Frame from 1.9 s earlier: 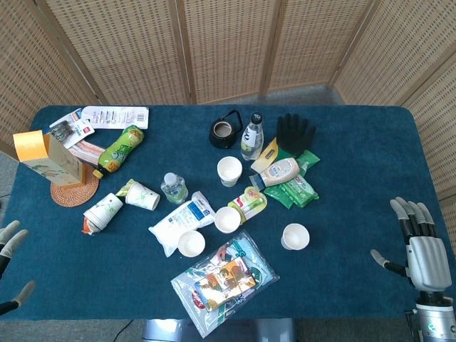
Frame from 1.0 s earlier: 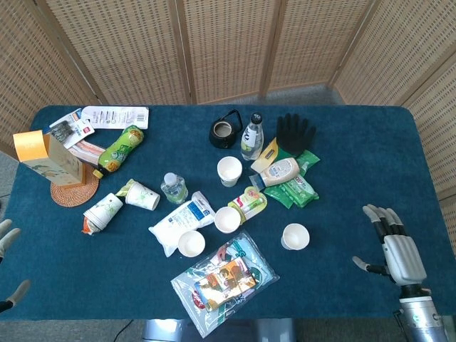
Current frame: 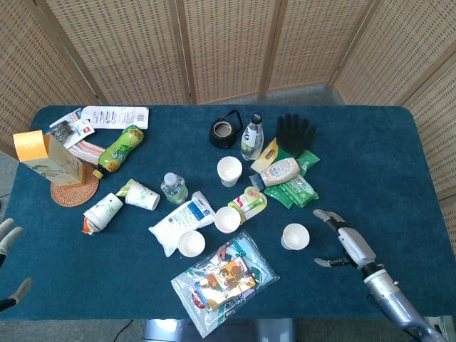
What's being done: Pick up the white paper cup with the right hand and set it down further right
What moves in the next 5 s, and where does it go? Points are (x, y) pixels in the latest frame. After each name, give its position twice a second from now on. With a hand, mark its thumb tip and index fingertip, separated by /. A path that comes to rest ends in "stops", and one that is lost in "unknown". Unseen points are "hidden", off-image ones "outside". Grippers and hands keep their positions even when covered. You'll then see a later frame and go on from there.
white paper cup: (295, 237) (295, 237) (295, 237) (295, 237) (295, 238) (295, 239) (299, 238) (306, 234) (304, 232) (299, 232) (300, 233)
right hand: (316, 260)/(314, 212) (310, 257)/(308, 217) (306, 253)/(304, 226) (304, 252)/(302, 226) (298, 252)/(295, 224) (293, 253)/(291, 225) (297, 252)/(294, 226) (307, 247)/(301, 221) (310, 246)/(303, 215) (309, 246)/(298, 209) (312, 244)/(299, 211)

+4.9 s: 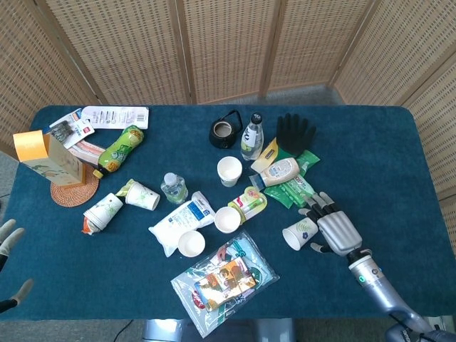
white paper cup: (300, 233) (300, 233) (301, 234) (305, 231) (313, 223) (321, 217) (328, 216) (336, 216) (349, 215) (342, 220) (337, 222)
right hand: (312, 244)/(299, 210) (313, 244)/(299, 213) (311, 243)/(300, 218) (312, 239)/(306, 216) (321, 231)/(314, 209) (328, 225)/(318, 205) (334, 225)/(320, 206) (341, 225)/(325, 208) (353, 224)/(337, 207) (350, 227)/(332, 209) (347, 231)/(330, 207)

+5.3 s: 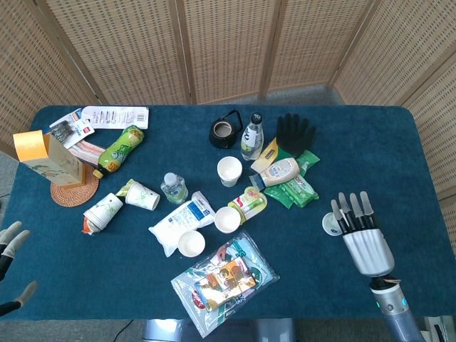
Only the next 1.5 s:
right hand: (347, 234)/(333, 202) (347, 234)/(336, 204) (358, 233)/(361, 195) (365, 241)/(377, 198)

